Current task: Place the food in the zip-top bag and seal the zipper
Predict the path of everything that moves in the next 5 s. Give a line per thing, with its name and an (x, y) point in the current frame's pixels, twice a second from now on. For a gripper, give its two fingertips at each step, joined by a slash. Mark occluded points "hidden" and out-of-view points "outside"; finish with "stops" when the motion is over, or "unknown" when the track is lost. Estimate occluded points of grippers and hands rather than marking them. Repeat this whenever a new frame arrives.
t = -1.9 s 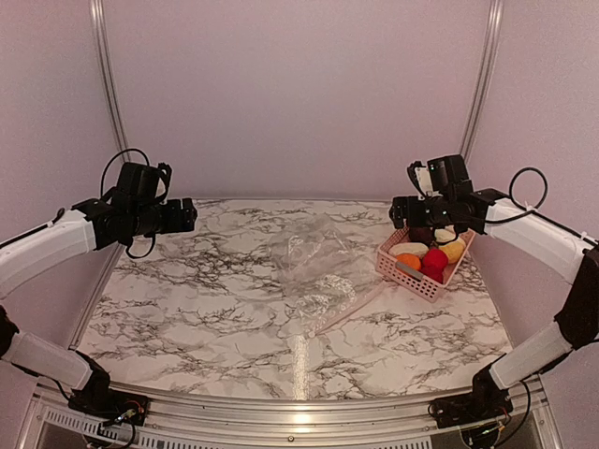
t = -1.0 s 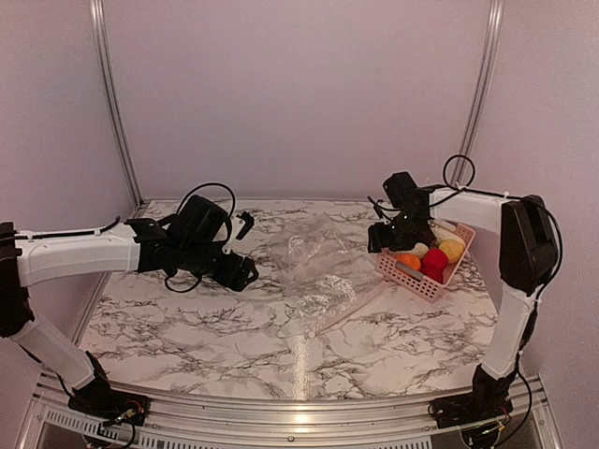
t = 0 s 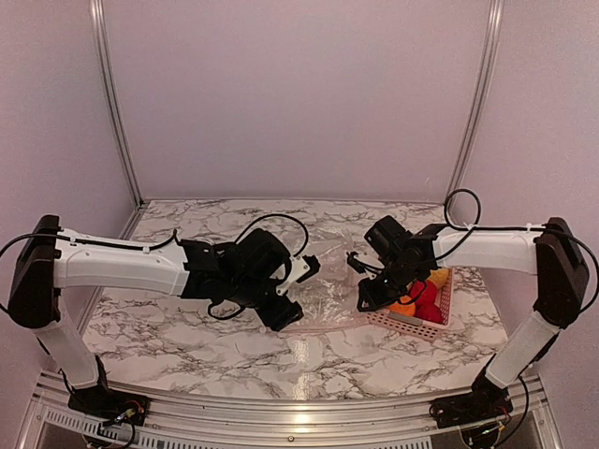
clear zip-top bag: (318, 280) (315, 281) (314, 281) (315, 277) (309, 261) (264, 236) (254, 229) (271, 219) (266, 199) (280, 192) (272, 199)
pink plastic basket: (410, 289) (410, 289) (410, 289) (410, 289) (410, 289) (410, 289) (391, 285) (373, 282) stops
dark maroon apple: hidden hidden hidden hidden (397, 265) (397, 265) (374, 263) (350, 266) stops
bright red apple: (423, 293) (423, 293) (423, 293) (423, 293) (423, 293) (423, 293) (404, 290) (384, 288) stops
yellow lemon: (433, 274) (433, 274) (433, 274) (433, 274) (433, 274) (433, 274) (412, 270) (389, 267) stops
white radish with light green leaves: (391, 288) (391, 288) (391, 288) (391, 288) (391, 288) (391, 288) (373, 288) (354, 292) stops
white radish with dark green leaves: (421, 259) (421, 259) (421, 259) (421, 259) (421, 259) (421, 259) (399, 256) (369, 255) stops
orange: (400, 308) (400, 308) (400, 308) (400, 308) (400, 308) (400, 308) (383, 308) (367, 310) stops
crimson round fruit: (429, 316) (429, 316) (429, 316) (429, 316) (429, 316) (429, 316) (413, 313) (399, 310) stops
robot's left gripper: (285, 296)/(302, 318) (297, 302)/(308, 328) (313, 307)/(321, 331) (314, 305)/(320, 319) (301, 289)/(301, 289) (250, 238)/(250, 238) (218, 215)/(218, 215) (238, 209)/(238, 209) (250, 186)/(250, 186) (267, 180)/(267, 180) (267, 180)/(267, 180)
robot's right gripper: (358, 309)/(364, 307) (354, 311)/(366, 307) (366, 298)/(380, 296) (367, 294)/(381, 291) (362, 286)/(375, 284) (358, 269)/(377, 268) (344, 273)/(357, 272) (313, 217)/(332, 216) (290, 166)/(310, 170) (282, 159)/(303, 163) (289, 167)/(293, 168)

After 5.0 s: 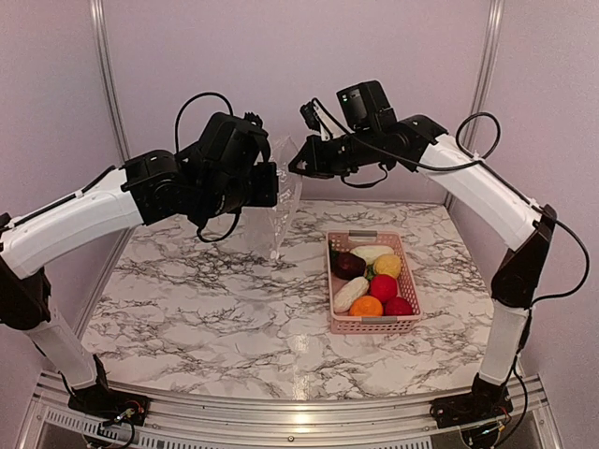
clear zip-top bag: (271, 199) (278, 205) (274, 206) (245, 210) (168, 202) (193, 246) (215, 262) (220, 262) (225, 265) (233, 262) (247, 256)
dark maroon apple: (348, 266) (348, 266) (348, 266) (348, 266) (348, 266) (348, 266) (348, 266) (348, 265) (350, 241) (324, 230) (305, 227)
robot's left gripper: (266, 180)/(267, 180) (264, 201)/(281, 202) (245, 197)/(245, 197) (224, 195)/(224, 195) (136, 190)/(136, 190) (204, 242)/(204, 242) (228, 249)/(228, 249) (230, 250)/(230, 250) (237, 254)/(237, 254) (248, 253)/(248, 253) (264, 238)/(264, 238)
robot's right gripper: (289, 169)/(291, 169) (284, 176)/(284, 176) (288, 180)/(288, 180) (281, 192)/(292, 195) (344, 204)/(357, 206) (344, 250)/(366, 246) (336, 264)/(364, 257) (337, 277)/(362, 270) (346, 251)/(363, 247) (321, 240)/(338, 237) (303, 236)/(316, 236)

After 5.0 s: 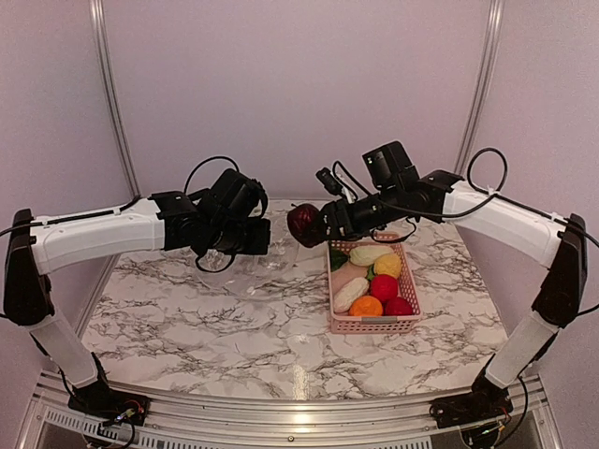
clear zip-top bag: (247, 256) (253, 243) (234, 240) (250, 248) (254, 249) (257, 247) (253, 248) (252, 254) (253, 261) stops
dark maroon apple: (306, 225) (296, 245) (285, 236) (283, 244) (239, 269) (237, 261) stops
robot's left gripper: (263, 240)/(263, 240) (271, 227)/(271, 227) (274, 221)/(274, 221) (274, 225)/(274, 225) (270, 229)/(270, 229) (261, 228)/(261, 228) (253, 222)/(253, 222) (252, 231)/(252, 231) (255, 238)/(255, 238) (254, 241)/(254, 241) (251, 243)/(251, 243)
robot's right gripper: (304, 235)/(317, 236) (293, 253)/(306, 255) (280, 241)/(294, 246) (273, 234)/(297, 244) (296, 233)/(318, 238) (310, 245)/(310, 245) (297, 237)/(314, 242) (342, 250)/(362, 253) (369, 278)/(399, 276) (368, 286)/(398, 283) (374, 286)/(394, 284)

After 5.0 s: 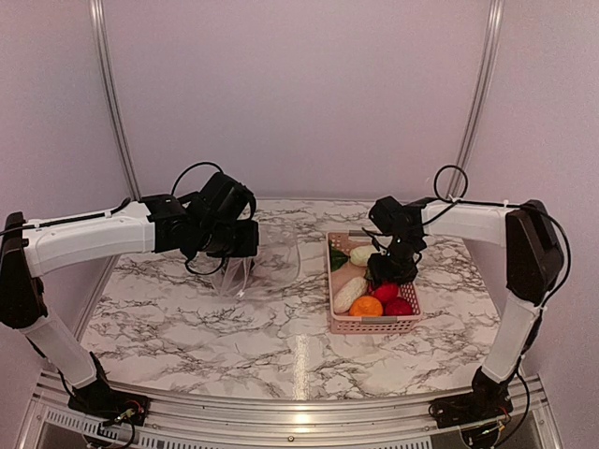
clear zip-top bag: (251, 261) (253, 261) (253, 255) (248, 243) (243, 228) (250, 234) (252, 235) (252, 238) (252, 235) (248, 227) (248, 228)
dark maroon apple: (238, 264) (238, 264) (237, 264) (235, 259) (232, 248) (244, 248) (247, 247) (248, 248) (247, 246) (245, 240) (245, 241)
bright red apple: (383, 288) (345, 245) (307, 228) (268, 247) (237, 254) (242, 262) (243, 262) (246, 263) (245, 262) (241, 257) (239, 258)
yellow lemon: (387, 267) (387, 268) (387, 268) (387, 268) (387, 268) (387, 268) (387, 268) (387, 268) (385, 268) (378, 271) (375, 272)
robot's left gripper: (251, 243)/(251, 243) (254, 240)/(254, 240) (259, 237)/(259, 237) (258, 225)/(258, 225) (224, 187)/(224, 187) (240, 206)/(240, 206) (248, 210)/(248, 210) (250, 218)/(250, 218) (251, 218)/(251, 218) (243, 203)/(243, 203) (240, 200)/(240, 200)
robot's right gripper: (374, 286)/(394, 284) (341, 242)/(362, 240) (300, 223)/(317, 222) (275, 217)/(302, 211) (305, 199)/(333, 194) (338, 231)/(366, 228) (374, 250)/(400, 250) (375, 258)/(400, 253) (371, 263)/(398, 256) (364, 276)/(391, 266) (362, 278)/(390, 268)

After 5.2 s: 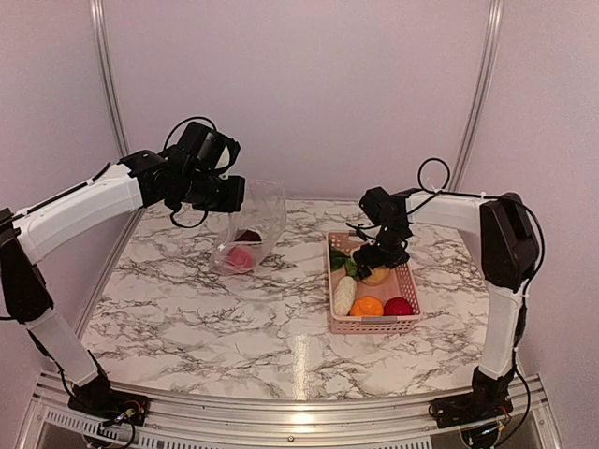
yellow lemon: (375, 272) (376, 262) (348, 217) (300, 195) (264, 217) (250, 261) (246, 250) (247, 254) (249, 259) stops
robot's left gripper: (241, 200)/(241, 200) (242, 204)/(242, 204) (246, 209)/(246, 209) (251, 212)/(251, 212) (251, 211)/(251, 211) (250, 214)/(250, 214) (235, 196)/(235, 196) (240, 203)/(240, 203) (243, 207)/(243, 207) stops
robot's right gripper: (361, 277)/(388, 267) (363, 266)/(387, 258) (334, 221)/(358, 219) (281, 198)/(302, 197) (259, 208)/(281, 205) (260, 201)/(287, 197) (306, 183)/(335, 181) (348, 229)/(377, 230) (345, 249)/(371, 249) (340, 270)/(364, 272) (337, 279)/(360, 284)

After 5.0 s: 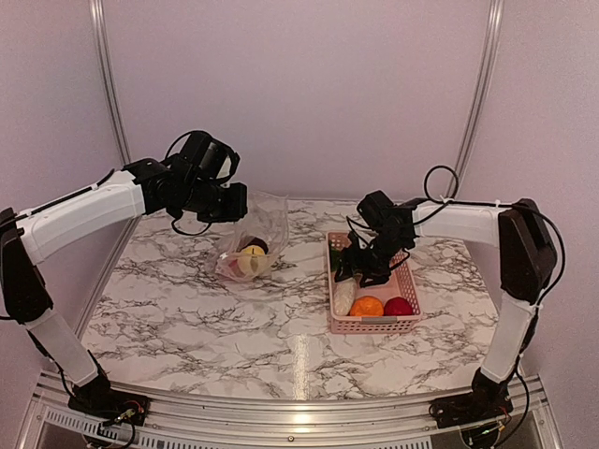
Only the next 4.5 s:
clear zip-top bag: (253, 237) (253, 237) (252, 237) (253, 237) (260, 239) (264, 239) (265, 237) (263, 233) (256, 221) (222, 210)
dark maroon apple: (253, 249) (253, 249) (253, 249) (253, 249) (255, 249) (259, 250) (259, 250) (258, 248) (254, 241) (227, 226)
bright red apple: (238, 266) (238, 266) (238, 266) (238, 266) (233, 265) (236, 267) (237, 267) (238, 265) (237, 259) (212, 247)
yellow lemon: (252, 261) (252, 261) (252, 261) (252, 261) (256, 260) (261, 258) (262, 256) (260, 252) (254, 243) (226, 231)
white radish with light green leaves: (345, 291) (344, 291) (346, 270) (349, 223) (324, 179) (302, 170) (287, 194) (258, 260) (252, 256) (222, 248)
robot's left gripper: (245, 211)/(245, 211) (245, 212)/(245, 212) (245, 214)/(245, 214) (247, 213)/(247, 213) (260, 210)/(260, 210) (266, 204)/(266, 204) (264, 203)/(264, 203) (261, 201)/(261, 201) (243, 188)/(243, 188) (195, 169)/(195, 169)
robot's right gripper: (336, 279)/(360, 285) (333, 284)/(354, 289) (337, 280)/(354, 285) (342, 213)/(358, 218) (310, 165)/(327, 168) (294, 166)/(310, 165) (283, 184)/(305, 177) (283, 184)/(319, 169) (315, 178)/(351, 172) (357, 192)/(384, 195)

